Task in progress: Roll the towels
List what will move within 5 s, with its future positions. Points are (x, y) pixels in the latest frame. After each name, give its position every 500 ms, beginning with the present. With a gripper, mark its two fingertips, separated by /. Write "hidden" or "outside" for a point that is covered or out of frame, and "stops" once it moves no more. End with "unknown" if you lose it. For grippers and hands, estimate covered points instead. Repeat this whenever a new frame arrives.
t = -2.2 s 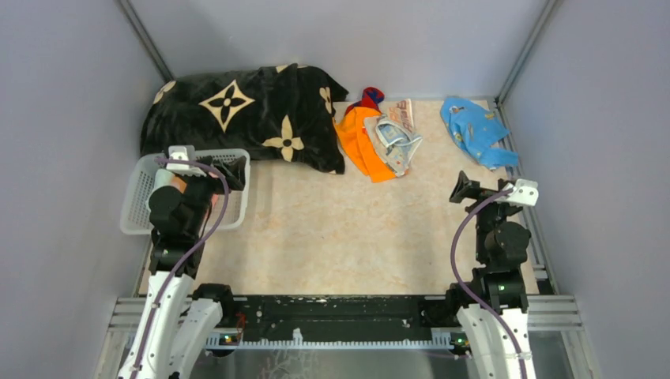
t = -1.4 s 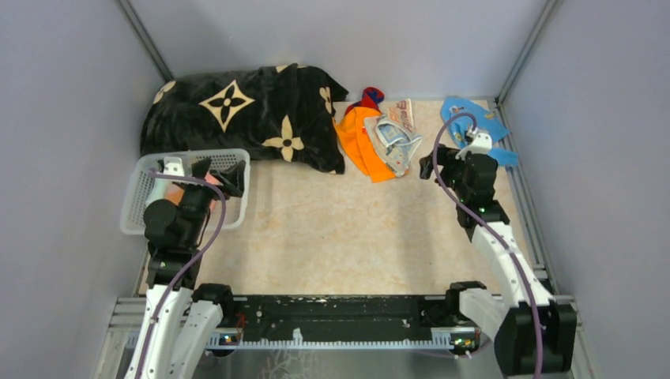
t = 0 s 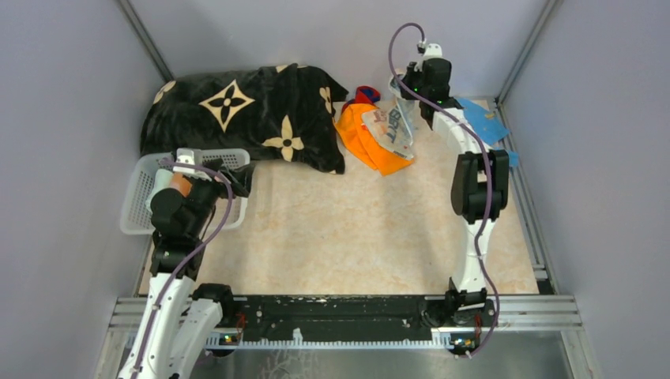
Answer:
striped RABBIT print towel: (393, 124) (372, 111) (366, 176) (367, 213) (372, 215) (380, 215) stops
robot's left gripper: (223, 159)/(251, 162) (232, 160)/(258, 167) (274, 174)/(292, 182) (317, 208)/(335, 215) (301, 211)/(324, 214) (294, 224)/(319, 226) (298, 237)/(322, 241) (301, 236)/(325, 241) (305, 233)/(328, 238) (315, 238)/(332, 243) (325, 243)/(326, 244)
robot's right gripper: (398, 84)/(399, 84) (367, 82)/(369, 81) (364, 163)/(367, 162) (414, 194)/(436, 196) (400, 198)/(425, 197) (433, 209)/(457, 220) (449, 225)/(460, 232) (448, 228)/(458, 233) (449, 224)/(450, 224) stops

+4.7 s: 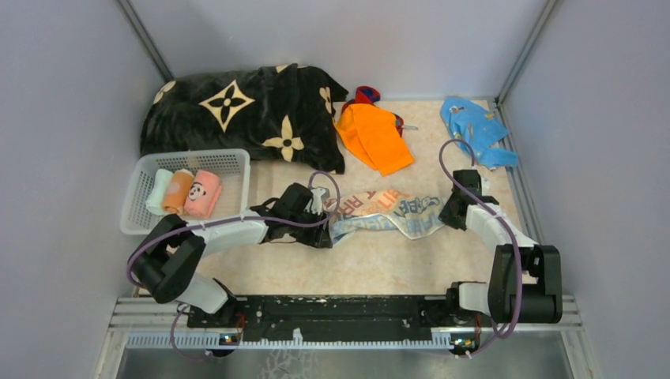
striped RABBIT print towel: (386, 215) (383, 214) (372, 180) (368, 204) (368, 221) (367, 224) stops
robot's left gripper: (322, 242)/(332, 245) (320, 238)/(320, 238) (287, 173)/(287, 173) (257, 183)/(257, 183) (283, 199)/(285, 199) (283, 174)/(298, 176) (314, 215)/(327, 217) (304, 231)/(318, 230) (296, 245)/(310, 241) (278, 213)/(295, 209) (275, 193)/(287, 194)
robot's right gripper: (447, 222)/(447, 222) (448, 215)/(449, 215) (466, 162)/(467, 163) (479, 169)/(479, 170) (455, 191)/(455, 192) (443, 172)/(455, 179) (428, 201)/(446, 210) (413, 225)/(432, 237) (420, 227)/(439, 245) (429, 198)/(450, 213) (422, 190)/(442, 199)

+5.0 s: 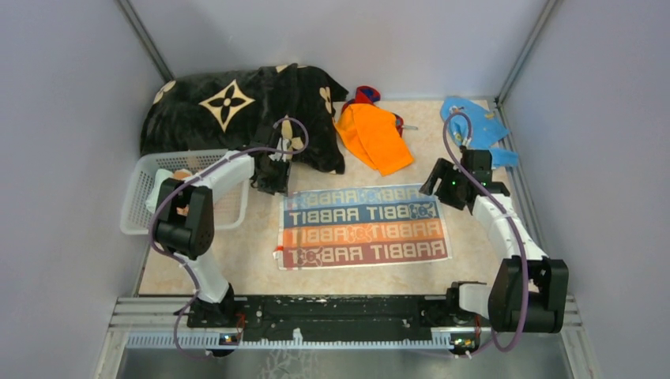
striped RABBIT print towel: (363, 227) (363, 227) (363, 227) (361, 226) (361, 226) (361, 226) (360, 225) (359, 220) (358, 200) (356, 200) (356, 209)
robot's left gripper: (275, 193)/(286, 194) (276, 195)/(286, 197) (278, 196)/(284, 198) (282, 196)/(282, 196) (282, 196)/(282, 196) (282, 196)/(282, 196) (282, 196)/(282, 196) (279, 192)/(279, 192) (276, 162)/(276, 162) (273, 170)/(273, 170) (271, 191)/(271, 191)
robot's right gripper: (422, 190)/(442, 199) (420, 192)/(439, 200) (418, 187)/(438, 193) (423, 172)/(444, 170) (428, 182)/(438, 178) (425, 188)/(433, 184) (427, 186)/(432, 184) (429, 181)/(429, 181) (435, 157)/(436, 156) (434, 167)/(434, 167) (442, 186)/(442, 186)

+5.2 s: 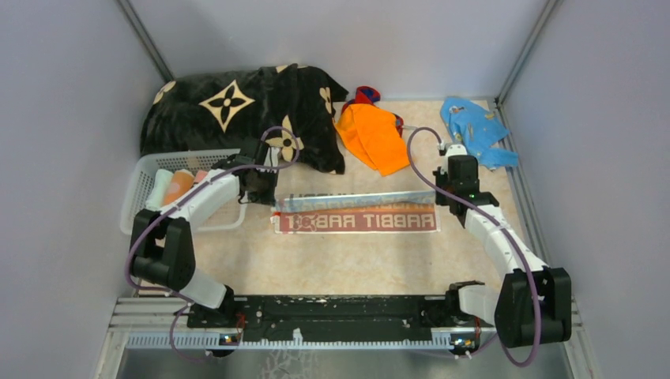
robot's left gripper: (272, 203)/(272, 203) (273, 217)/(273, 217) (274, 216)/(274, 216) (273, 225)/(279, 225) (273, 212)/(285, 211) (289, 212)/(299, 210) stops
robot's right gripper: (442, 192)/(443, 192) (440, 201)/(440, 201) (439, 204)/(440, 204) (432, 206)/(447, 207) (426, 198)/(442, 200) (419, 209)/(434, 215) (429, 211)/(441, 217) (436, 217)/(444, 221) (439, 220)/(440, 221) (443, 217)/(444, 217) (445, 229)/(445, 230)

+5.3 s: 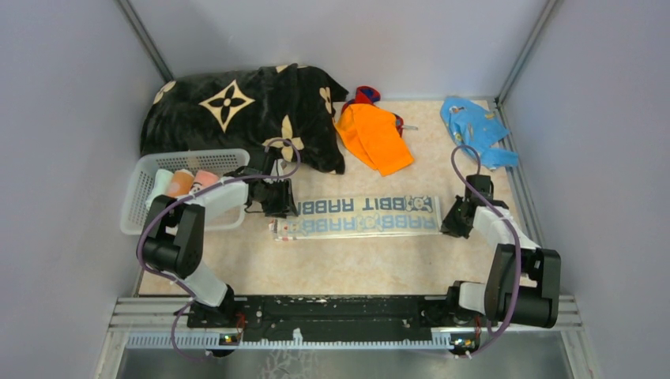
striped RABBIT print towel: (357, 217) (357, 217) (357, 217) (357, 217) (357, 217) (370, 214) (384, 212) (378, 212) (361, 212) (355, 211) (353, 212)
robot's left gripper: (285, 215)/(296, 214) (286, 215)/(296, 214) (285, 215)/(296, 214) (284, 215)/(296, 214) (276, 190)/(292, 190) (269, 193)/(287, 194) (268, 193)/(286, 194) (282, 197)/(297, 196) (297, 211)/(309, 208) (308, 222)/(314, 221) (310, 222)/(313, 221)
robot's right gripper: (443, 230)/(445, 232) (433, 198)/(443, 203) (425, 190)/(433, 194) (429, 192)/(440, 197) (431, 205)/(444, 208) (431, 211)/(437, 212) (449, 210)/(450, 210) (438, 189)/(439, 189) (360, 196)/(360, 196) (335, 201)/(335, 201) (322, 206)/(322, 206)

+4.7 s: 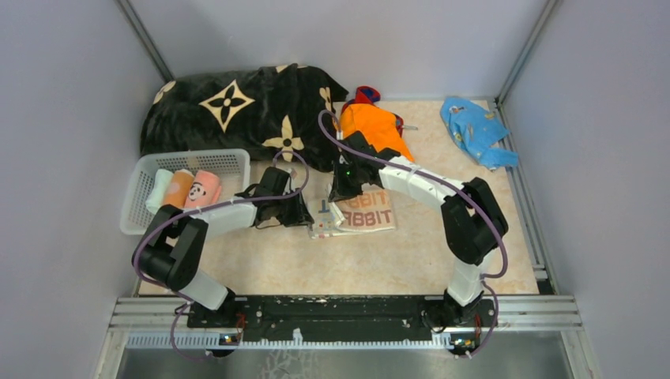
robot's left gripper: (308, 222)/(313, 221) (310, 222)/(313, 221) (310, 221)/(313, 221) (300, 223)/(307, 222) (299, 216)/(308, 214) (310, 213)/(318, 211) (325, 206)/(330, 204) (312, 218)/(316, 216) (324, 210)/(330, 209) (318, 225)/(323, 223) (314, 204)/(322, 202)
robot's right gripper: (330, 200)/(331, 200) (320, 206)/(320, 206) (315, 212)/(322, 213) (335, 200)/(348, 200) (361, 214)/(372, 218) (376, 203)/(385, 208) (364, 184)/(371, 189) (374, 187)/(380, 192) (373, 196)/(378, 201) (375, 216)/(382, 222) (368, 187)/(379, 189)

